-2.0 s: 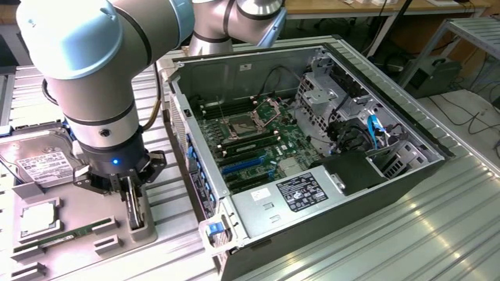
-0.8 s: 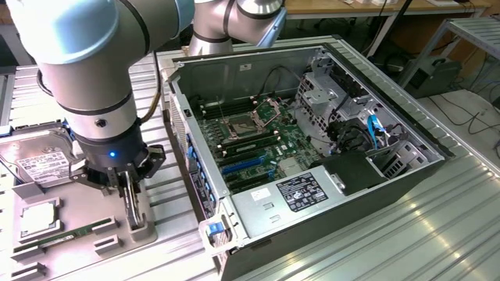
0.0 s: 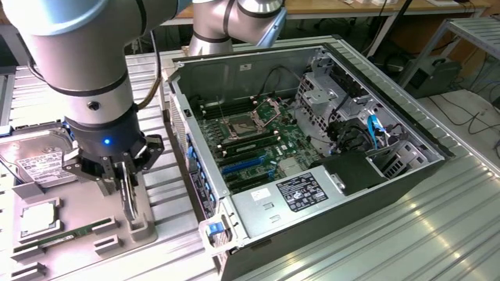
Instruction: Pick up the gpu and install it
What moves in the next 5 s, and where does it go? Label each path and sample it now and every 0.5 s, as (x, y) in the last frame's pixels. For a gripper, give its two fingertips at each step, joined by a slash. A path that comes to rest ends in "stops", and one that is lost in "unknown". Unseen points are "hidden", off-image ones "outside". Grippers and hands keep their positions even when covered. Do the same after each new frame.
graphics card with metal bracket: (126, 185) (123, 180) (121, 174) (119, 168) (116, 164) (114, 159) (112, 153) (109, 146) (106, 138) (102, 128) (98, 119)
gripper: (134, 183)/(122, 186) (132, 177)/(119, 180) (130, 172)/(117, 175) (128, 166)/(114, 169) (126, 161)/(112, 164) (124, 157)/(110, 160) (122, 152)/(108, 155) (120, 146)/(105, 148) (117, 137)/(102, 140) (114, 128)/(98, 131) (110, 119)/(94, 121)

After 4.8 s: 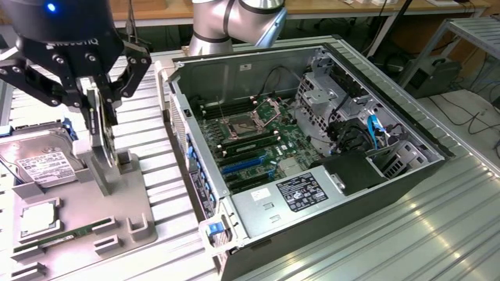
graphics card with metal bracket: (99, 122) (96, 115) (93, 108) (91, 102) (93, 102) (100, 102) (109, 101) (118, 100) (158, 95) (200, 91) (243, 87)
gripper: (111, 122)/(95, 125) (109, 114)/(91, 117) (104, 102)/(86, 105) (103, 100)/(85, 102) (106, 101)/(88, 103) (113, 100)/(95, 103) (121, 99)/(104, 102) (129, 98)/(112, 101) (150, 96)/(134, 98) (196, 91)/(182, 93) (241, 86)/(229, 88)

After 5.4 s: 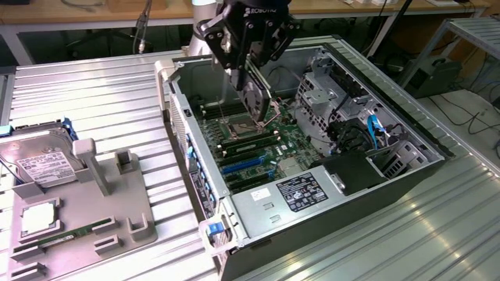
graphics card with metal bracket: (252, 86) (261, 85) (270, 83) (280, 81) (283, 80) (287, 79) (290, 78) (294, 77) stops
gripper: (250, 84)/(239, 87) (259, 83)/(248, 85) (268, 81)/(258, 84) (277, 80)/(267, 82) (285, 79)/(275, 81) (295, 77)/(285, 79) stops

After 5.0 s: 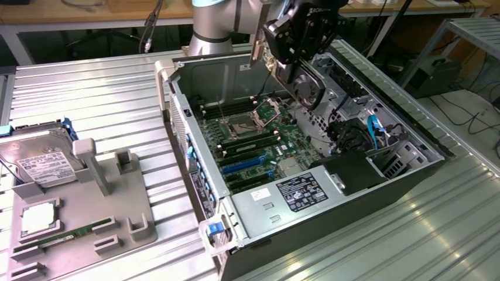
graphics card with metal bracket: (294, 75) (292, 73) (290, 72) (289, 71) (287, 70) (286, 69) (284, 68) stops

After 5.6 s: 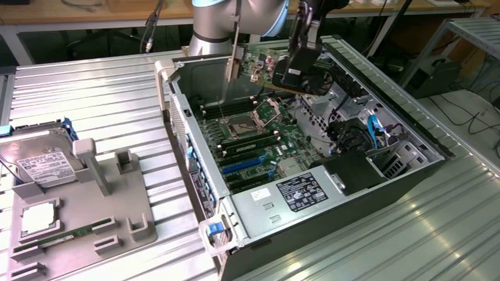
graphics card with metal bracket: (281, 69) (281, 69) (280, 69) (280, 70) (280, 71) (279, 73) (279, 75) (280, 77) (280, 79) (280, 81) (280, 83)

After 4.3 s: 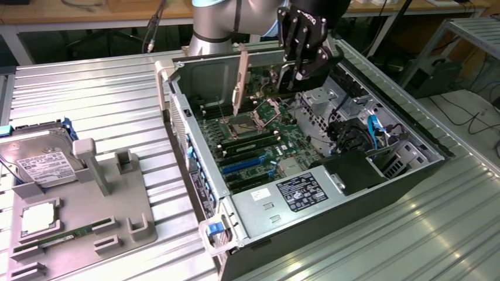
graphics card with metal bracket: (280, 80) (280, 82) (280, 85) (279, 88) (278, 91) (277, 95) (276, 99) (275, 102) (273, 105) (271, 107) (270, 108)
gripper: (288, 80)/(294, 87) (289, 82)/(294, 89) (289, 84)/(294, 91) (288, 87)/(293, 94) (287, 91)/(292, 98) (285, 94)/(290, 102) (284, 99)/(289, 106) (283, 101)/(288, 108) (281, 103)/(285, 110) (278, 106)/(283, 113) (277, 109)/(282, 116)

